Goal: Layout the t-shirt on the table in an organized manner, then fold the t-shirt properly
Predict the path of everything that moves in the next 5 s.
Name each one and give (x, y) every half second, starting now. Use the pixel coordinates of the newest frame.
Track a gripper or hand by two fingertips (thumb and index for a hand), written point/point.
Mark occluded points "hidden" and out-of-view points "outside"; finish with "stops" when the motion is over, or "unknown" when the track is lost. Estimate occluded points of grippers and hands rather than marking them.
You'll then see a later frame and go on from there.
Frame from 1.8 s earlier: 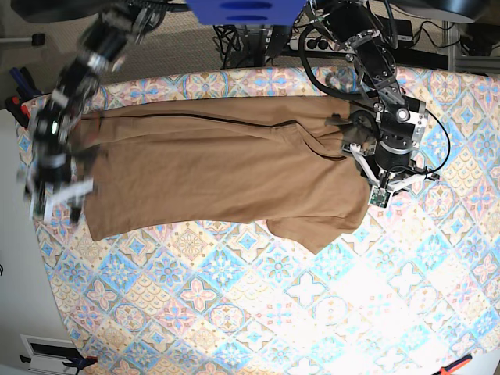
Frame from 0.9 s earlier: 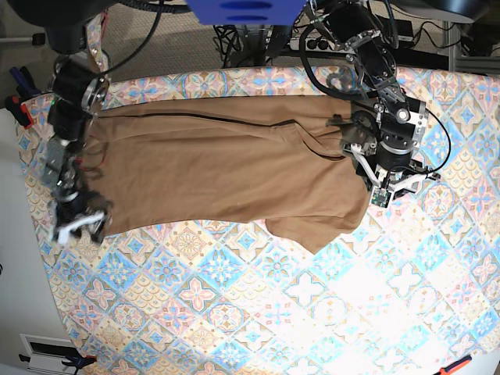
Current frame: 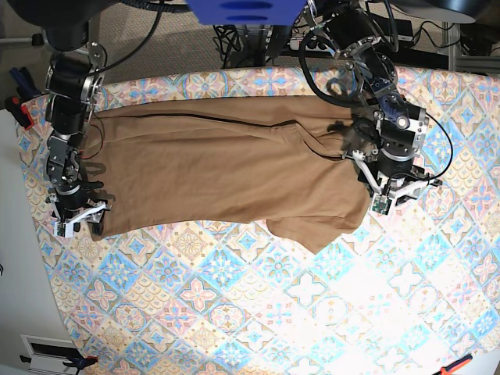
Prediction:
robot's left gripper: (391, 208)/(373, 202) (379, 238)/(363, 232) (350, 261)/(327, 246) (316, 249)/(295, 235) (313, 241)/(312, 240) (312, 238)/(311, 238) (315, 233)/(314, 232) (327, 245)/(325, 244) (333, 228)/(332, 227) (339, 215)/(337, 214) (342, 203)/(340, 202)
robot's right gripper: (103, 220)/(85, 216) (109, 222)/(91, 219) (110, 222)/(92, 219) (111, 211)/(93, 207) (108, 210)/(94, 207) (101, 207)/(100, 207) (101, 207)/(100, 207) (101, 207)/(100, 207) (109, 215)/(108, 215) (97, 203)/(96, 203) (88, 201)/(88, 200)

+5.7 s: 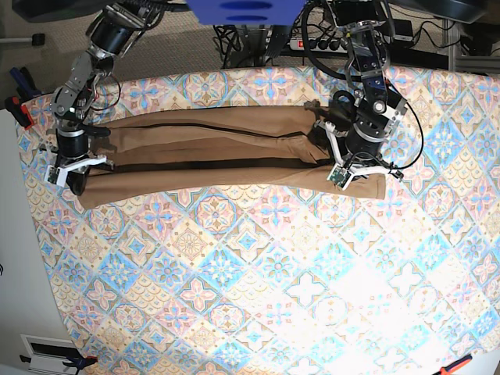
robot's left gripper: (342, 185)/(340, 184) (342, 177)/(340, 176) (341, 158)/(340, 157) (336, 146)/(335, 145) (348, 152)/(329, 139) (342, 160)/(320, 148) (341, 165)/(319, 153) (342, 165)/(320, 153) (342, 165)/(320, 153) (348, 165)/(326, 153) (348, 165)/(326, 153)
robot's right gripper: (79, 183)/(79, 182) (83, 168)/(82, 167) (86, 161)/(85, 161) (94, 150)/(93, 150) (99, 145)/(88, 141) (75, 158)/(61, 152) (86, 158)/(73, 145) (87, 135)/(82, 121) (103, 142)/(97, 130) (132, 170)/(124, 159) (115, 167)/(114, 166)

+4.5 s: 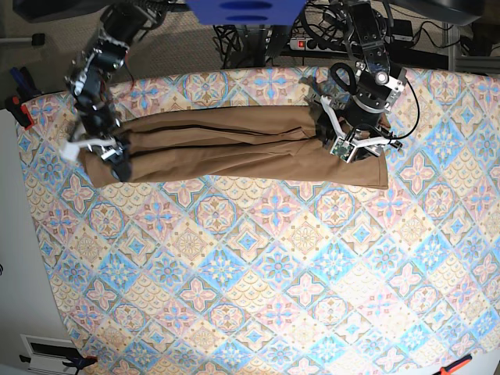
brown t-shirt: (236, 145) (233, 149) (227, 152) (222, 154) (230, 152) (238, 150) stops
robot's left gripper: (348, 165)/(326, 153) (348, 165)/(326, 153) (342, 184)/(319, 172) (342, 183)/(319, 171) (342, 182)/(319, 171) (346, 180)/(323, 169) (346, 180)/(323, 169) (342, 177)/(319, 166) (362, 153)/(331, 147) (362, 128)/(340, 124) (346, 145)/(325, 143)
robot's right gripper: (132, 170)/(124, 159) (115, 167)/(114, 166) (89, 163)/(87, 162) (127, 181)/(124, 181) (165, 160)/(162, 161) (191, 164)/(188, 165) (215, 146)/(189, 157) (250, 153)/(224, 168) (229, 157)/(202, 170) (222, 144)/(196, 156) (222, 143)/(196, 155)

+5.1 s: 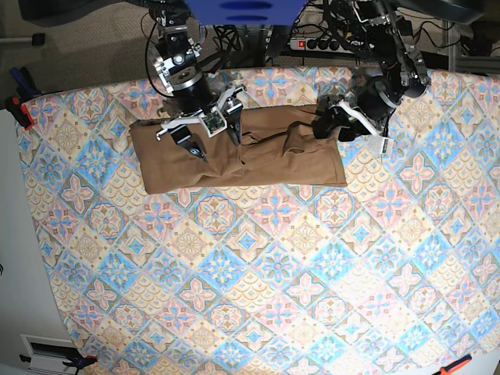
brown t-shirt: (241, 149) (255, 153) (269, 156) (270, 158) (236, 156) (224, 155) (216, 154) (211, 152) stops
human hand: outside outside outside outside outside outside outside outside (1, 306)/(5, 291) (1, 314)/(3, 301) (1, 319)/(8, 316)
robot's left gripper: (344, 145)/(324, 142) (323, 149)/(303, 143) (317, 151)/(316, 151) (336, 174)/(334, 172) (240, 165)/(239, 162) (192, 163)/(191, 161) (181, 168)/(169, 139) (156, 177)/(140, 140) (220, 170)/(219, 169) (213, 145)/(213, 144) (184, 145)/(183, 145)
robot's right gripper: (220, 143)/(194, 155) (220, 144)/(194, 156) (218, 147)/(192, 159) (213, 155)/(186, 166) (188, 156)/(159, 163) (155, 155)/(126, 158) (155, 152)/(127, 154) (133, 156)/(105, 156) (147, 147)/(119, 149) (140, 156)/(111, 155) (140, 156)/(111, 156)

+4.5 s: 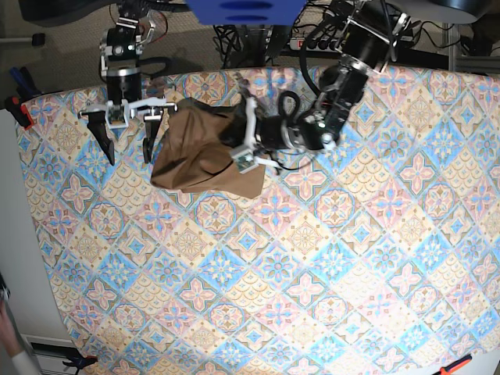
human hand: (1, 314)/(3, 301) (1, 319)/(8, 316) (2, 322)/(11, 325) outside outside outside outside outside outside outside outside
robot's left gripper: (213, 145)/(213, 144) (184, 145)/(183, 145) (248, 192)/(247, 191) (259, 173)/(258, 173) (259, 174)/(258, 173) (259, 174)/(259, 173) (258, 174)/(258, 173) (244, 186)/(244, 186) (233, 172)/(233, 172) (229, 176)/(229, 175) (220, 221)/(220, 220)
robot's right gripper: (140, 156)/(111, 155) (140, 156)/(111, 156) (202, 155)/(172, 161) (225, 130)/(199, 136) (190, 153)/(163, 156) (142, 158)/(117, 156) (158, 188)/(128, 189) (189, 177)/(189, 177) (203, 143)/(203, 143) (189, 181)/(189, 181) (172, 150)/(172, 150)

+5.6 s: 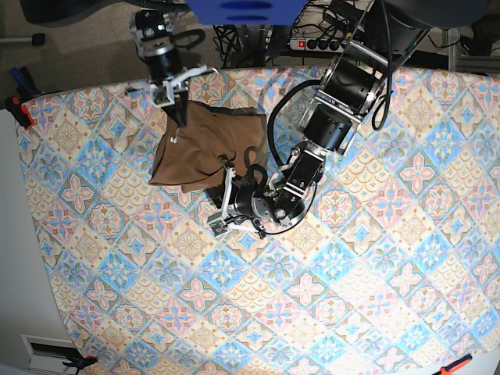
brown t-shirt: (209, 148) (209, 148) (209, 148) (209, 147) (205, 149) (199, 149) (200, 143) (198, 144) (196, 145) (192, 165) (189, 180)
robot's left gripper: (209, 200)/(209, 199) (215, 199)/(215, 199) (216, 198)/(215, 197) (223, 187)/(223, 187) (221, 169)/(221, 168) (222, 157)/(221, 156) (250, 186)/(250, 186) (219, 206)/(218, 205) (179, 136)/(178, 136) (161, 147)/(161, 147) (179, 198)/(179, 198)
robot's right gripper: (175, 120)/(175, 120) (168, 101)/(168, 101) (207, 89)/(207, 89) (208, 101)/(208, 101) (192, 145)/(192, 145) (156, 183)/(156, 183) (117, 200)/(117, 200) (92, 195)/(92, 195) (72, 194)/(72, 194) (66, 182)/(66, 182) (68, 184)/(68, 184)

